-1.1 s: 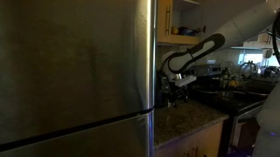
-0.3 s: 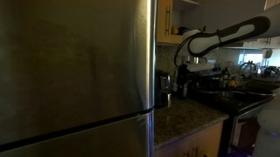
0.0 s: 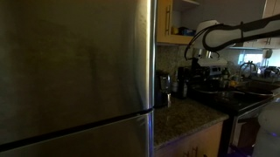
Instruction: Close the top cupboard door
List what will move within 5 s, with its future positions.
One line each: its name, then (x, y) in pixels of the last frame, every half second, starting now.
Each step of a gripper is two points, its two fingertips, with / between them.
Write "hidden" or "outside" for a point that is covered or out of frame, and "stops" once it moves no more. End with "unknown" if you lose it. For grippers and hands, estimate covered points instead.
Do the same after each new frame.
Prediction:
wooden cupboard door: (234, 20) (234, 20) (234, 20) (234, 20) (234, 20) (234, 20) (234, 20) (234, 20) (233, 20) (226, 20) (215, 20)
gripper: (200, 84)/(188, 85) (215, 68)/(200, 66) (249, 48)/(232, 41) (253, 42)/(238, 33) (274, 35)/(261, 23) outside/(276, 19) outside (276, 30)/(276, 18) (258, 37)/(259, 26) (243, 38)/(241, 28) (227, 34)/(224, 24)

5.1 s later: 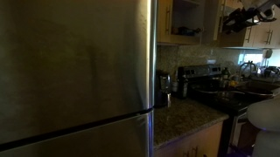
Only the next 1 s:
wooden cupboard door: (214, 21) (207, 21) (196, 21)
gripper: (227, 34)/(224, 24) (219, 38)/(216, 30) (195, 37)/(192, 29)

